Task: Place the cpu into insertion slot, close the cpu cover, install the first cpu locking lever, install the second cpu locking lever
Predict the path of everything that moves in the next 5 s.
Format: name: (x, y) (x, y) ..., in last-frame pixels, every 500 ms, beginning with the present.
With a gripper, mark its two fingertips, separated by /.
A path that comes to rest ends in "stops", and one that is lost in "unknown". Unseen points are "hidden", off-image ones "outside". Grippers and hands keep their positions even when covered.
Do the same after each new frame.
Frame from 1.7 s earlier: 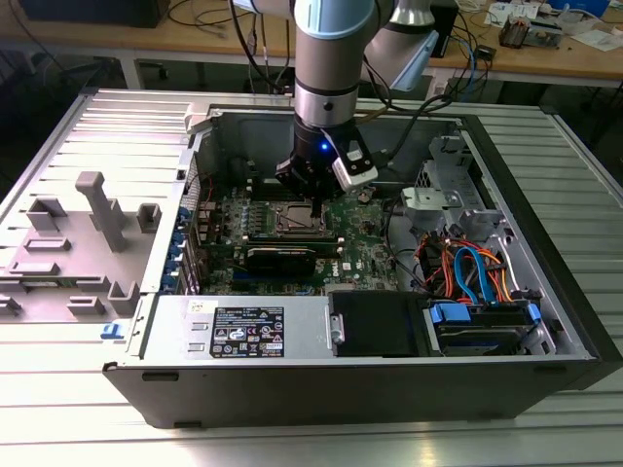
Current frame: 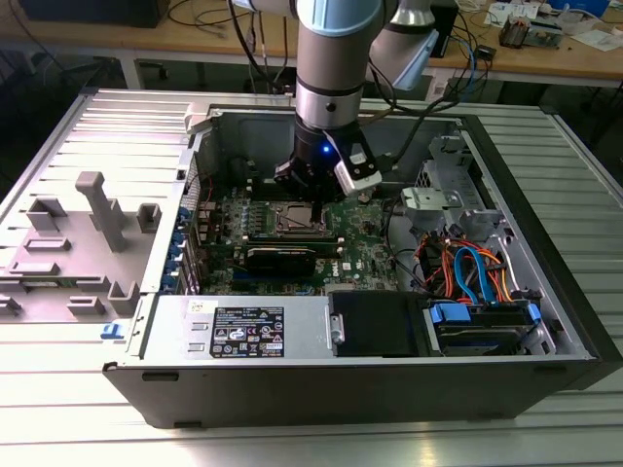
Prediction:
gripper: (316, 217)/(316, 217) (316, 219)/(315, 219) (314, 220)/(313, 220) (310, 222)/(310, 222) (308, 223)/(307, 223) (305, 223)/(305, 223) (302, 223)/(301, 223) (300, 224)/(300, 224) (297, 224)/(297, 224) stops

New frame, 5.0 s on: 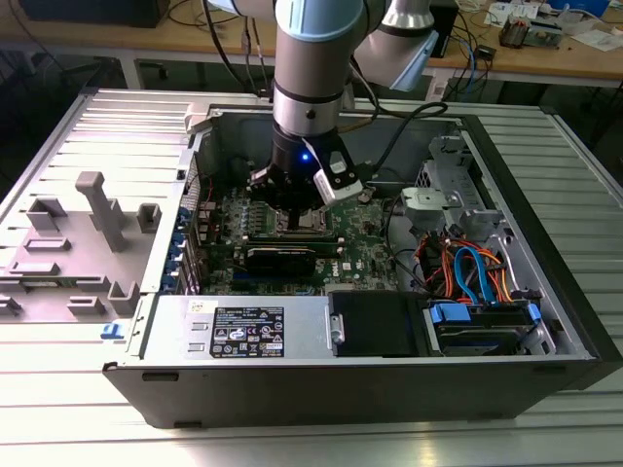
gripper: (294, 224)/(293, 224) (292, 225)/(292, 225) (288, 225)/(288, 225) (283, 225)/(283, 225) (279, 226)/(279, 226) (278, 229)/(278, 229) (278, 231)/(278, 231) stops

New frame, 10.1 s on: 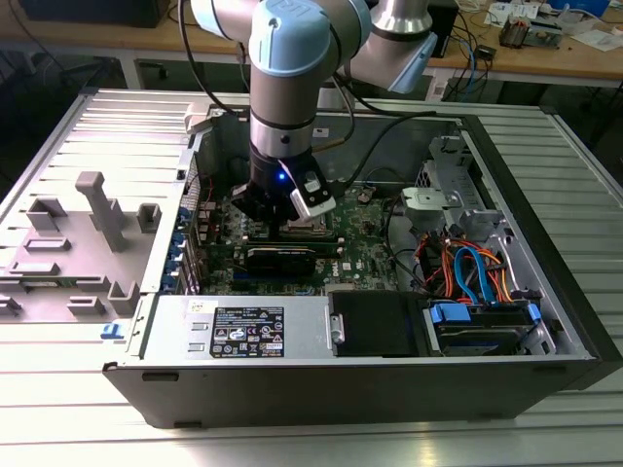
gripper: (275, 233)/(274, 233) (275, 233)/(274, 233) (275, 232)/(274, 232) (275, 231)/(274, 231) (275, 231)/(274, 231) (275, 232)/(274, 232) (275, 230)/(274, 230) (275, 230)/(274, 230) (275, 228)/(274, 228) (275, 222)/(274, 222) (274, 214)/(274, 214)

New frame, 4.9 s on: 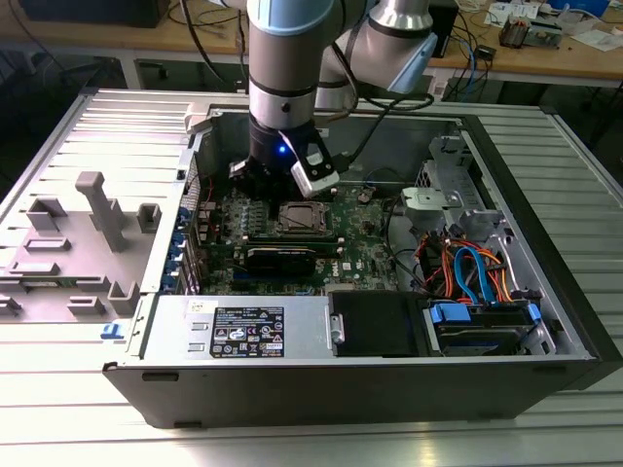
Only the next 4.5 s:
gripper: (274, 215)/(274, 215) (274, 209)/(274, 209) (284, 205)/(283, 205) (287, 207)/(286, 207) (287, 211)/(287, 211) (290, 215)/(289, 215) (287, 221)/(286, 221) (284, 222)/(284, 222) (283, 225)/(282, 225) (280, 229)/(280, 229)

